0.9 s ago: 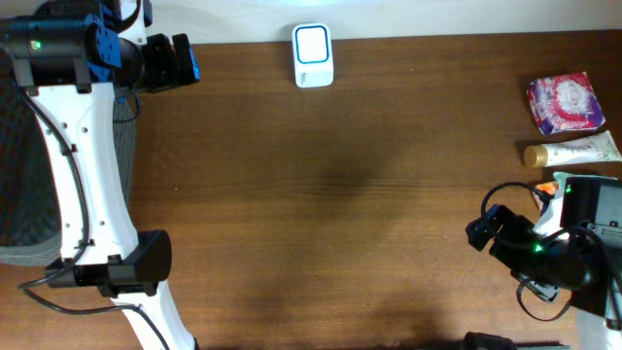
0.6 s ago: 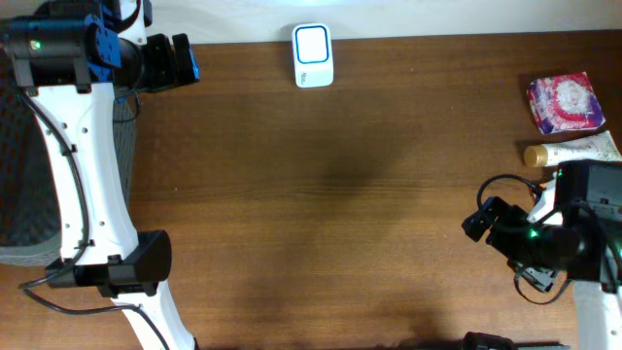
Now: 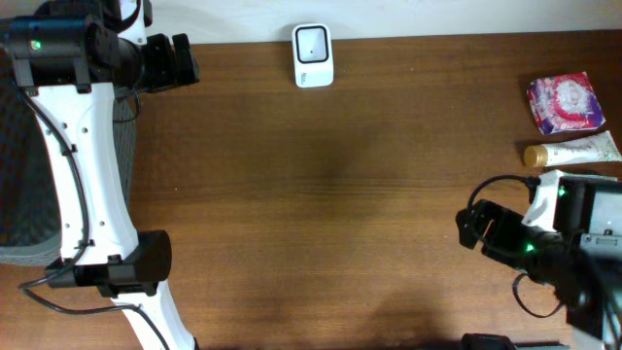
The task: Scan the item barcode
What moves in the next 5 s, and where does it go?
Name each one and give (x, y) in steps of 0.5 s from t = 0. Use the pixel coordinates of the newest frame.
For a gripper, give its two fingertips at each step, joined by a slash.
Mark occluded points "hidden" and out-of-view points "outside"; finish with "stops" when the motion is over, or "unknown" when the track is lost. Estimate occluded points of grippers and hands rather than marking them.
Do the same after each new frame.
robot's left gripper: (140, 87)/(197, 69) (140, 87)/(197, 69) (138, 87)/(194, 69) (138, 87)/(194, 69) (138, 87)/(194, 69) (138, 87)/(194, 69) (138, 87)/(194, 69) (138, 87)/(194, 69) (146, 86)/(203, 69) (190, 76)/(255, 78) (182, 195)/(239, 199)
robot's right gripper: (458, 216)/(507, 237) (442, 213)/(494, 222) (452, 228)/(504, 234) (440, 211)/(489, 211) (448, 207)/(497, 209) stops

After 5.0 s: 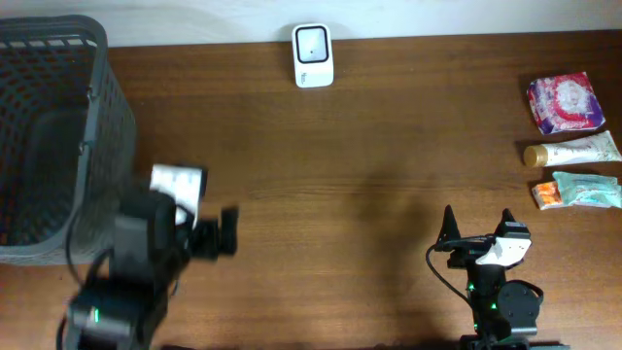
robot's left gripper: (182, 195)/(239, 199) (157, 228)/(211, 225) (138, 228)/(191, 219) (153, 228)/(206, 224) stops

